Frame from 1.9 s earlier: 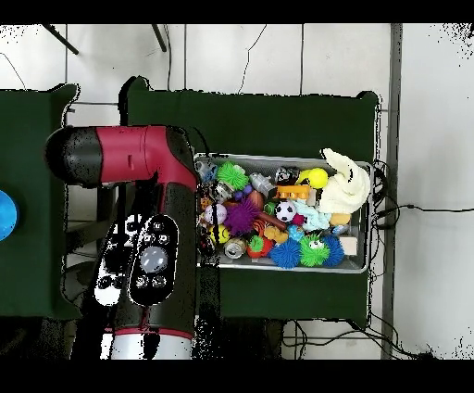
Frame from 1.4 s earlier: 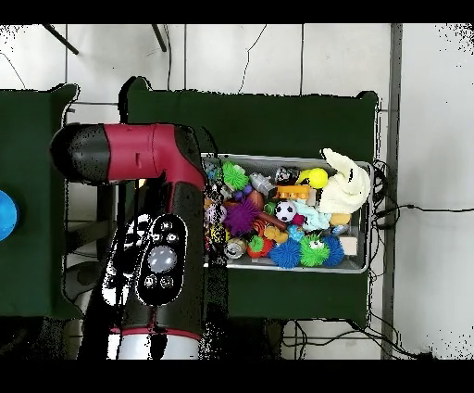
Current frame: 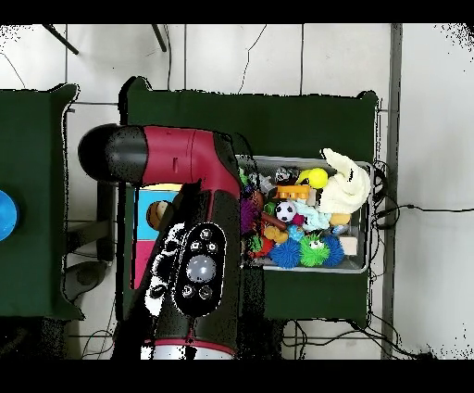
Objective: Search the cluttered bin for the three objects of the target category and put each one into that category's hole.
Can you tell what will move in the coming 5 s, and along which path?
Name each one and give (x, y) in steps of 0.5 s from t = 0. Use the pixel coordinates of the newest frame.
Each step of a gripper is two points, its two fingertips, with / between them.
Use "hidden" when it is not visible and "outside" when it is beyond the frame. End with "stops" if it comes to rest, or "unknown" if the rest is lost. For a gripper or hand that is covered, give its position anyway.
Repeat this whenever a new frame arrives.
gripper: (177, 155)/(177, 155) (178, 157)/(178, 157) (180, 161)/(180, 161) (183, 160)/(183, 160) (177, 156)/(190, 166) (178, 156)/(190, 166) (177, 155)/(190, 165) (175, 146)/(189, 156) (180, 137)/(195, 148) (188, 134)/(202, 146) (188, 135)/(202, 146)

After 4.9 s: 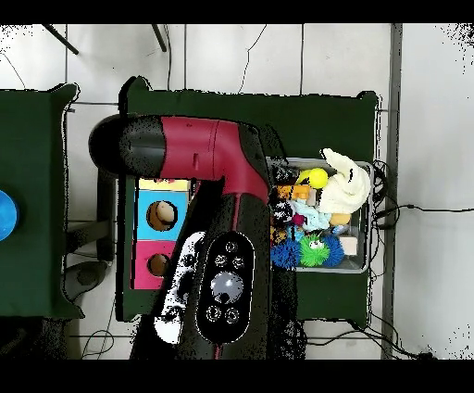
gripper: (188, 134)/(202, 146) (188, 137)/(202, 149) (189, 138)/(203, 150) (189, 139)/(203, 150) (190, 136)/(204, 148) (189, 140)/(203, 151) (190, 143)/(203, 154) (185, 144)/(199, 155) (187, 150)/(187, 150) stops

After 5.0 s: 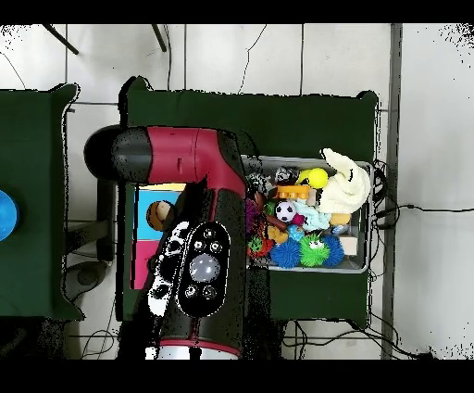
gripper: (185, 151)/(185, 151) (177, 152)/(177, 152) (176, 151)/(176, 151) (177, 148)/(177, 148) (182, 146)/(182, 146) (189, 148)/(189, 148) (190, 146)/(190, 146) (189, 145)/(189, 145) (179, 149)/(179, 149) (166, 152)/(166, 152) (163, 149)/(163, 149)

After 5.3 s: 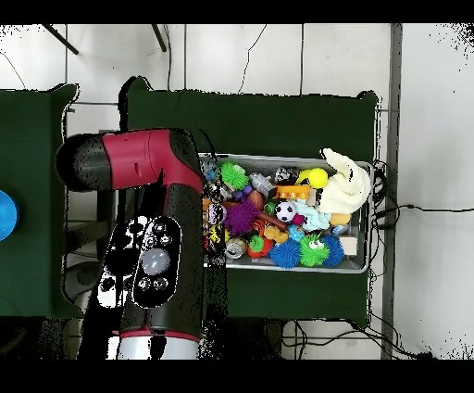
gripper: (163, 146)/(163, 146) (169, 148)/(169, 148) (177, 157)/(177, 157) (181, 165)/(181, 165) (183, 163)/(183, 163) (183, 161)/(183, 161) (181, 166)/(181, 166) (179, 168)/(179, 168) stops

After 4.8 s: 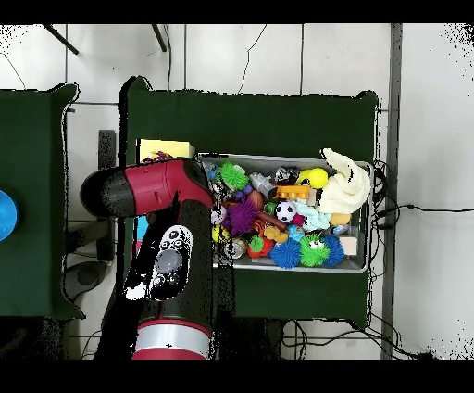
gripper: (177, 169)/(177, 169) (177, 167)/(177, 167) (174, 163)/(174, 163) (171, 169)/(171, 169) (168, 167)/(168, 167) (168, 171)/(168, 171) (172, 172)/(172, 172) (184, 165)/(184, 165) (216, 162)/(216, 162) (245, 159)/(245, 159) (257, 165)/(257, 165)

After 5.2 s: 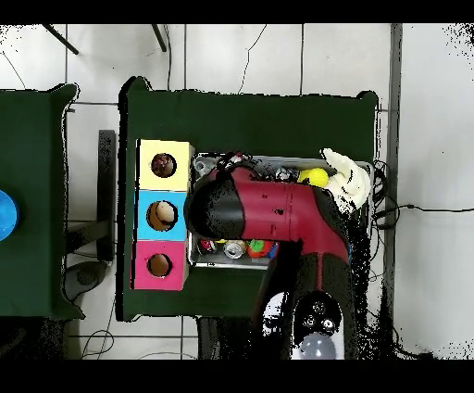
gripper: (258, 163)/(258, 163) (276, 166)/(276, 166) (291, 170)/(291, 170) (287, 175)/(287, 175) (282, 184)/(282, 184) (283, 188)/(283, 188) (304, 190)/(304, 190) (311, 192)/(311, 192) (302, 192)/(302, 192) (291, 192)/(291, 192) (286, 192)/(286, 192)

